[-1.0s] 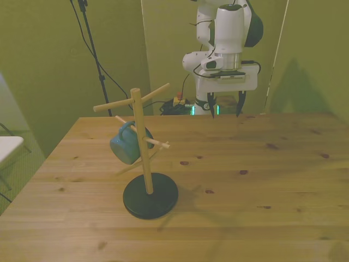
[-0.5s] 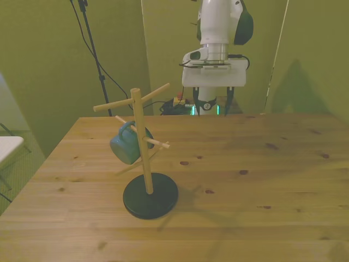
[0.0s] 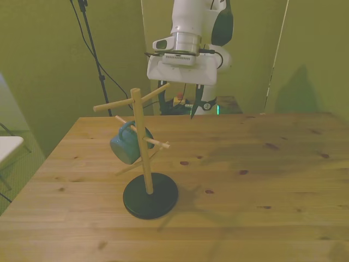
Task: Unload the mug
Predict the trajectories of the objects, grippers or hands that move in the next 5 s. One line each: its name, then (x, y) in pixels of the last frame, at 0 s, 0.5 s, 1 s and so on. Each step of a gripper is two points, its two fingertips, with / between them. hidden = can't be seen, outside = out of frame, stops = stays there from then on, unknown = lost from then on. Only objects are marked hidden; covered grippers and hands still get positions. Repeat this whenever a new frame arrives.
blue mug: (131, 144) (131, 144) (131, 144) (131, 144) (131, 144) (132, 143) (134, 141) (136, 141) (138, 138) (135, 130) (139, 122)
gripper: (165, 113)/(191, 116) (138, 113)/(162, 120) (130, 118)/(154, 126) (118, 123)/(139, 134) (111, 140)/(132, 152) (110, 141)/(130, 152) (115, 142)/(130, 149) (120, 145)/(123, 146) (123, 143)/(123, 143) (121, 135)/(121, 135) (111, 131)/(111, 131)

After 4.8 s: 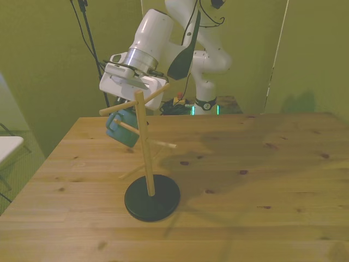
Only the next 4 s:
blue mug: (127, 127) (156, 113) (196, 121) (211, 132) (225, 144) (231, 151) stops
gripper: (113, 132)/(113, 132) (138, 121)/(138, 121) (179, 124)/(179, 124) (205, 147)/(205, 147) (217, 151)/(217, 151) (218, 153)/(218, 153) (220, 155)/(220, 155) (219, 155)/(219, 155) (215, 151)/(222, 150)

